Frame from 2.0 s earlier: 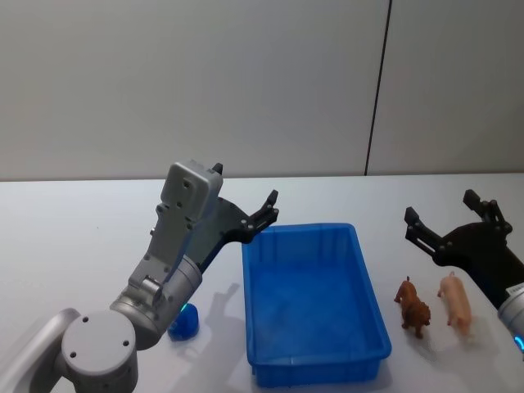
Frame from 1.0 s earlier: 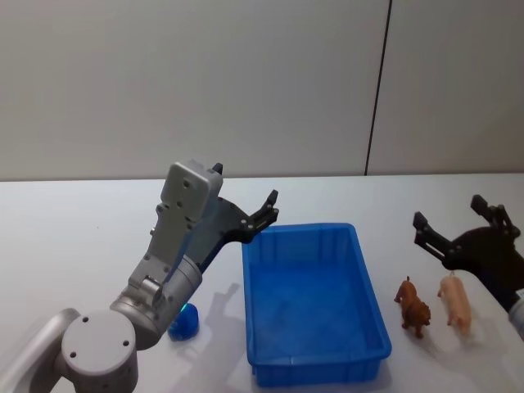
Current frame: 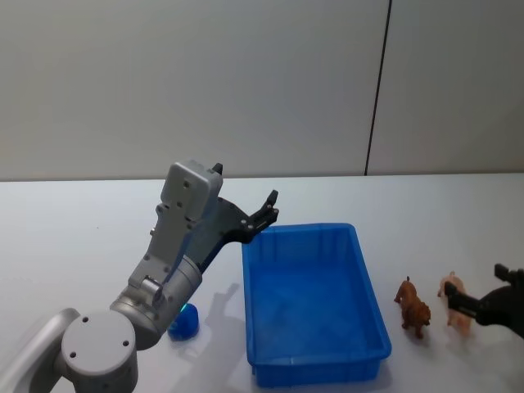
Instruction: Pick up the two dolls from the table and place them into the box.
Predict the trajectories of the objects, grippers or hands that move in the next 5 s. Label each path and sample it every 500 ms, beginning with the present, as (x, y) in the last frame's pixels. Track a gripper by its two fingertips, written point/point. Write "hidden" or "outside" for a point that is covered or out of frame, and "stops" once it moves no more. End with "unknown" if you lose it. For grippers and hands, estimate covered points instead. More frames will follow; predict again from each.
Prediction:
pink toy pig: (455, 303) (455, 303) (454, 299) (452, 291) (441, 263) (425, 223) (371, 225) (327, 300) (318, 307) stops
robot's right gripper: (448, 289)/(495, 271) (438, 318)/(482, 300) (439, 328)/(472, 315) (449, 317)/(464, 311) (448, 285)/(464, 278) (423, 246)/(438, 237) (371, 250)/(384, 239) (329, 279)/(351, 257) (339, 278)/(375, 247) (386, 286)/(427, 261) (401, 318)/(442, 294)

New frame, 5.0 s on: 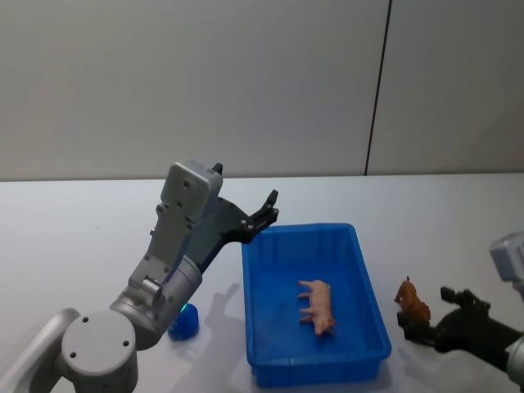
pink toy pig: (318, 307) (318, 307) (318, 307) (318, 307) (318, 307) (318, 307) (323, 304) (328, 301) stops
brown toy lion: (413, 307) (413, 307) (413, 307) (407, 292) (376, 271) (345, 251) (322, 285) (301, 333) (296, 342) stops
robot's left gripper: (220, 165)/(272, 192) (220, 165)/(272, 192) (220, 165)/(272, 192) (220, 165)/(272, 192) (220, 165)/(272, 192) (220, 165)/(272, 192) (220, 165)/(272, 192) (220, 165)/(272, 192) (220, 165)/(272, 192) (208, 171)/(260, 197) (173, 211)/(225, 236)
robot's right gripper: (401, 318)/(442, 294) (399, 338)/(439, 314) (401, 316)/(426, 302) (400, 298)/(417, 289) (384, 262)/(401, 251) (342, 255)/(358, 242) (309, 277)/(336, 252) (329, 277)/(365, 247) (386, 281)/(423, 254) (407, 285)/(445, 258) (413, 287)/(452, 259)

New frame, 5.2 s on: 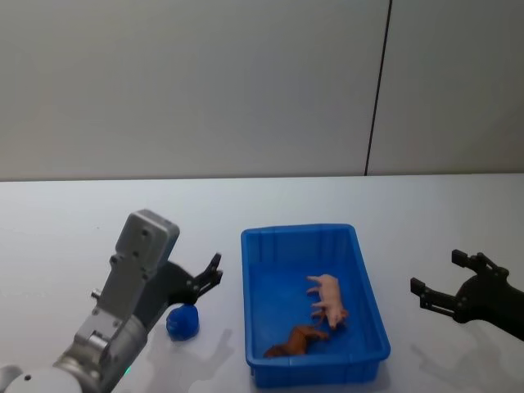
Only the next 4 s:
round blue toy: (183, 322) (183, 322) (183, 322) (183, 322) (183, 321) (189, 300) (207, 264) (262, 251) (308, 309)
robot's left gripper: (162, 232)/(214, 257) (151, 267)/(202, 291) (150, 287)/(198, 308) (156, 299)/(202, 319) (172, 306)/(200, 319) (175, 296)/(196, 306) (196, 249)/(214, 258) (251, 218)/(276, 232) (264, 200)/(310, 230)

